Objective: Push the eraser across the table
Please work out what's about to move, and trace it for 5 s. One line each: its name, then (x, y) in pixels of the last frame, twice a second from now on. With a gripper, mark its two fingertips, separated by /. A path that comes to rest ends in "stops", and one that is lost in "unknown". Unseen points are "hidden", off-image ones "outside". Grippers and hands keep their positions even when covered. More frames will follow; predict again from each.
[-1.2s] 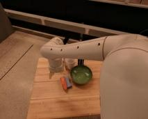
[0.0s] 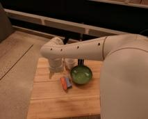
robot's right gripper: (51, 79)/(66, 77) (51, 79)/(66, 77) (54, 79)/(63, 78) (66, 69)/(67, 69) (72, 62)/(73, 62) (77, 62)/(78, 62) (92, 61)/(93, 61) (90, 59)/(91, 59) (83, 58)/(84, 58) (85, 58)/(86, 58) (86, 62)/(87, 61)

